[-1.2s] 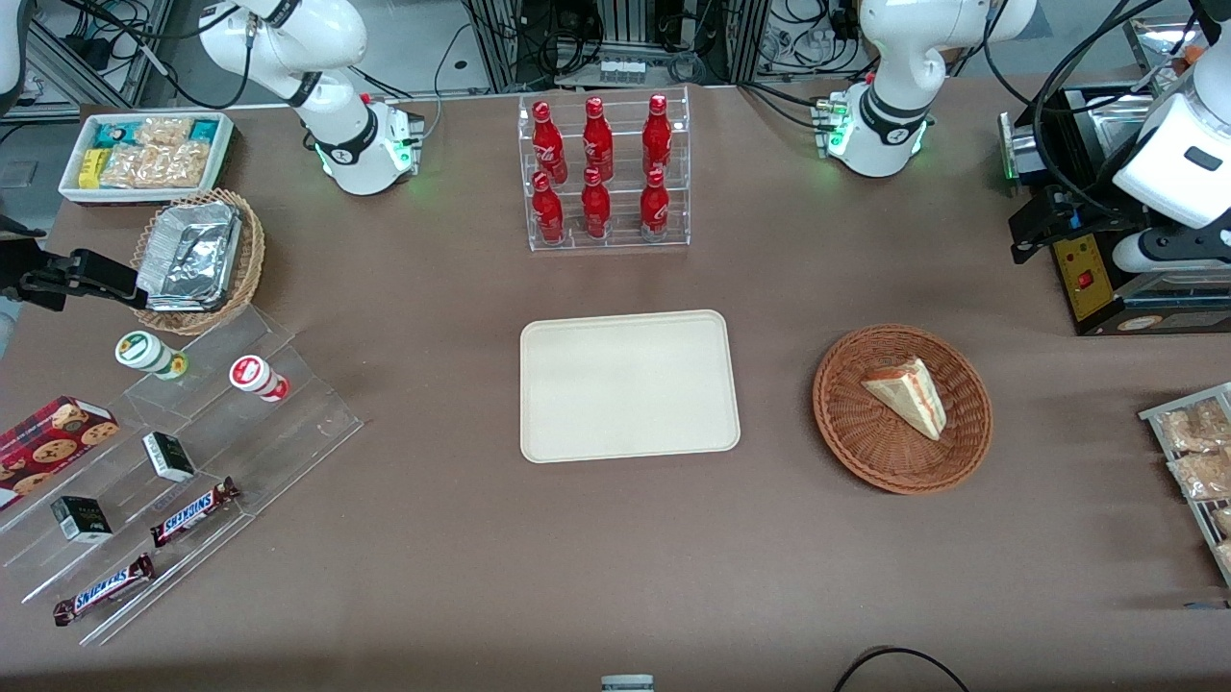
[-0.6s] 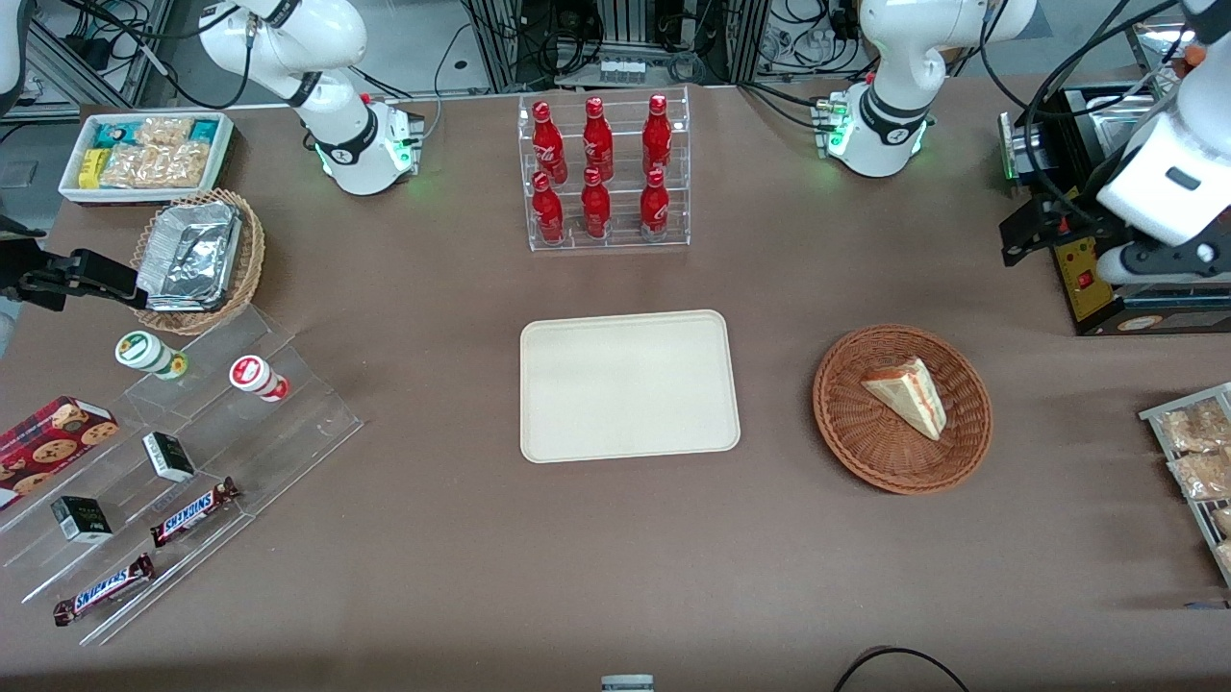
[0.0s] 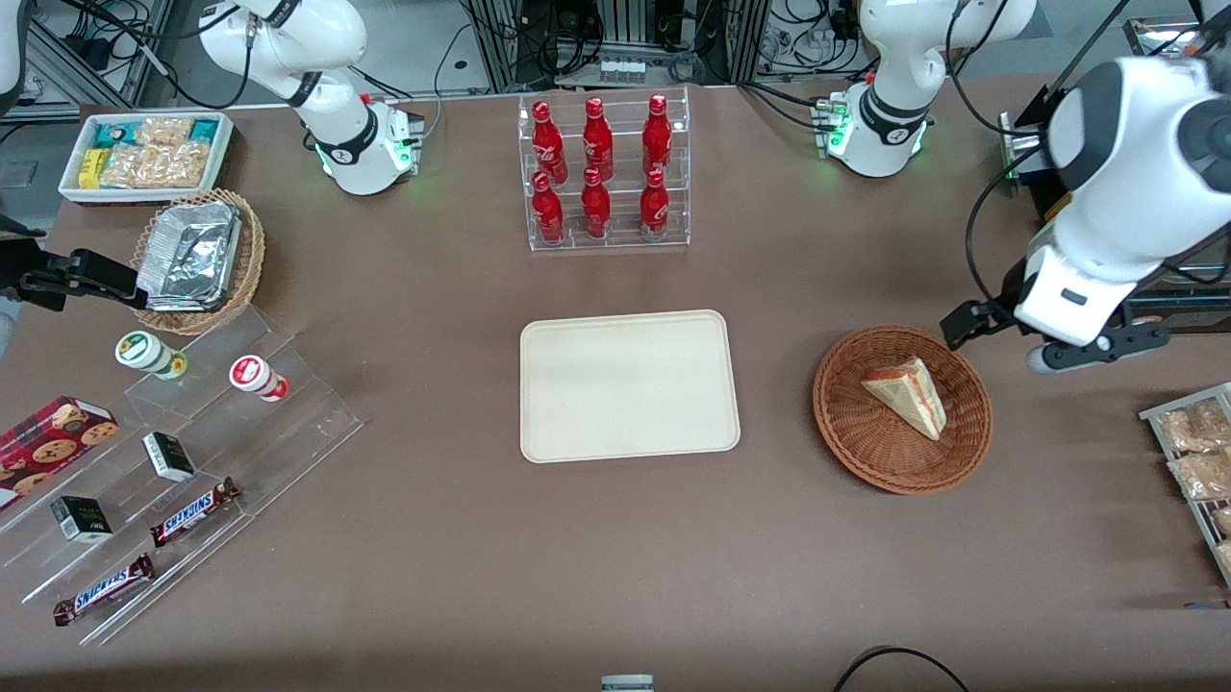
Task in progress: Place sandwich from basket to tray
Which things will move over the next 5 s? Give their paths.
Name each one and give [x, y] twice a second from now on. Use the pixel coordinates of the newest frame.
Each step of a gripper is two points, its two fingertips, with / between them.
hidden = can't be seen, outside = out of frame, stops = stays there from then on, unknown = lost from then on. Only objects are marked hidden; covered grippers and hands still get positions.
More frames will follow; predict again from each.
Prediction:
triangular sandwich: [910, 394] [910, 394] [910, 394] [913, 397] [915, 400] [913, 393] [860, 372] [729, 368] [662, 379] [639, 386] [621, 392]
gripper: [951, 346]/[1016, 330] [927, 369]/[974, 338] [912, 380]/[950, 347] [893, 396]/[927, 362] [891, 398]/[911, 377] [926, 378]/[938, 368] [839, 335]/[850, 331] [711, 326]/[722, 324] [654, 345]/[664, 345] [625, 359]/[634, 359] [614, 368]/[628, 368]

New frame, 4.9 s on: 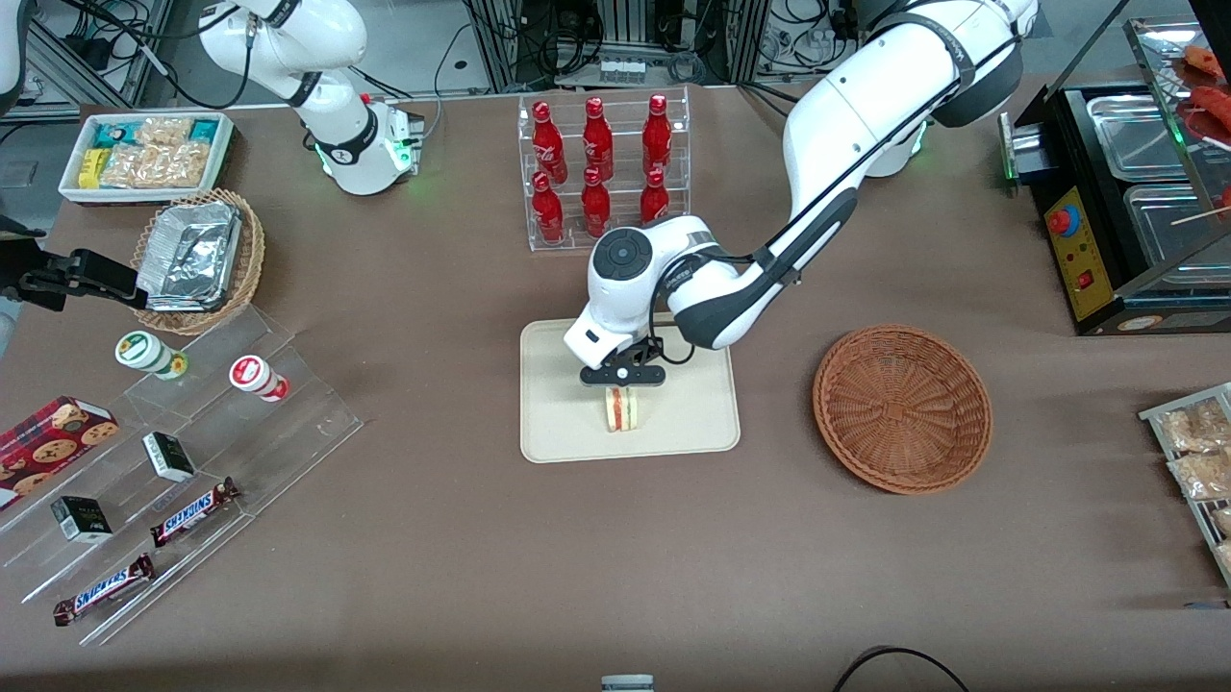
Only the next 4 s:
gripper: [616, 368]/[625, 368] [608, 369]/[651, 365] [639, 334]/[700, 316] [767, 332]/[834, 307] [909, 284]/[986, 266] [978, 263]/[1061, 253] [1034, 230]/[1118, 228] [1049, 258]/[1133, 255] [1056, 265]/[1142, 261]

